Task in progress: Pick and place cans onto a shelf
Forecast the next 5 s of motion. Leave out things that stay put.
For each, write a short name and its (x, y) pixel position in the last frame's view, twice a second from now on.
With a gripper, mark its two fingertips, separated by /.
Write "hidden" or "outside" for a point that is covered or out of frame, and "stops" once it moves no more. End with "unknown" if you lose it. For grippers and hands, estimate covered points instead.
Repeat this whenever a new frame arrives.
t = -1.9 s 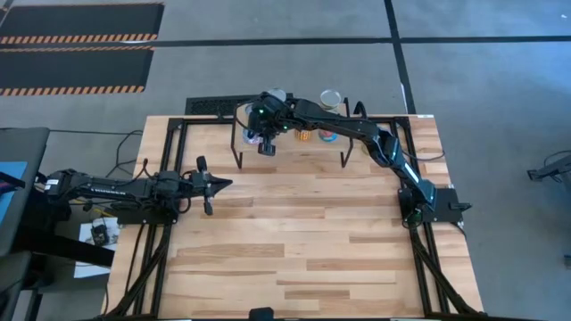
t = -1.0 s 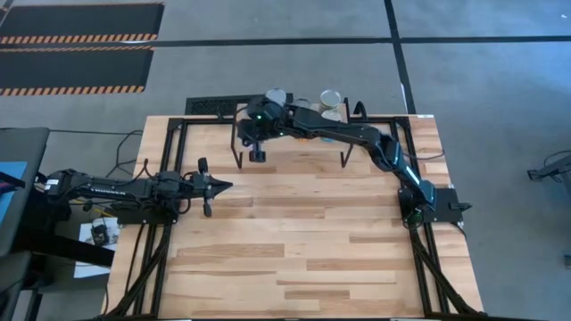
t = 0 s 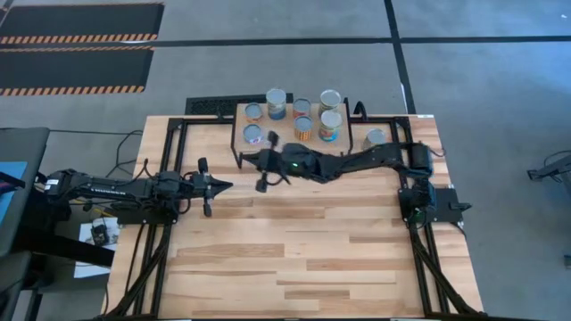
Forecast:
tall can with yellow-green label: (374, 141) (374, 141) (374, 141) (374, 141) (374, 141) hidden hidden hidden (344, 212) (310, 200) (284, 192)
robot's right gripper: (241, 156)/(241, 156) (287, 175)/(287, 175) (348, 169)/(348, 169) (375, 145)/(376, 144) (370, 146)/(376, 140) (369, 144)/(374, 138) (378, 147)/(378, 147) (382, 170)/(382, 169) (355, 207)/(355, 207) (309, 206)/(309, 206) (280, 201)/(280, 200)

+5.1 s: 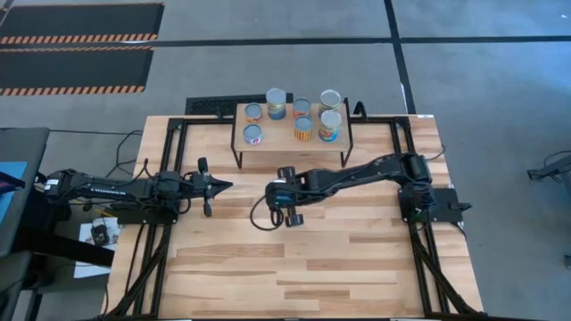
tall can with yellow-green label: (279, 191) (274, 185) (274, 185) (274, 185) (274, 185) (274, 185) (274, 185) (271, 182) (277, 157) (279, 129) (278, 128)
robot's left gripper: (233, 184)/(233, 184) (233, 184)/(233, 184) (233, 184)/(233, 184) (234, 189)/(234, 189) (248, 191)/(248, 191) (268, 190)/(268, 194) (272, 185)/(271, 191) (270, 187)/(270, 187) (278, 163)/(278, 163) (279, 131)/(279, 131) (278, 128)/(278, 129)
robot's right gripper: (279, 199)/(279, 199) (277, 189)/(277, 188) (276, 193)/(275, 189) (286, 193)/(286, 192) (298, 192)/(298, 192) (310, 188)/(310, 187) stops

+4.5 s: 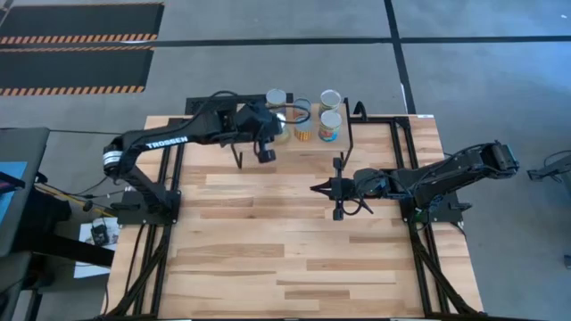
robot's left gripper: (279, 131)/(279, 131) (278, 128)/(278, 129) (278, 126)/(279, 128) (277, 123)/(278, 126) (273, 125)/(273, 125) (260, 122)/(260, 122) (268, 126)/(268, 126) (258, 133)/(258, 133) (244, 160)/(244, 160) (235, 170)/(235, 170) (227, 173)/(227, 173)
robot's right gripper: (310, 189)/(310, 189) (310, 189)/(310, 188) (310, 189)/(310, 188) (310, 189)/(310, 188) (310, 190)/(310, 190) (310, 191)/(310, 190) (310, 191)/(310, 190) (310, 190)/(310, 190) (319, 183)/(319, 183) (343, 179)/(343, 179) (354, 174)/(354, 174)

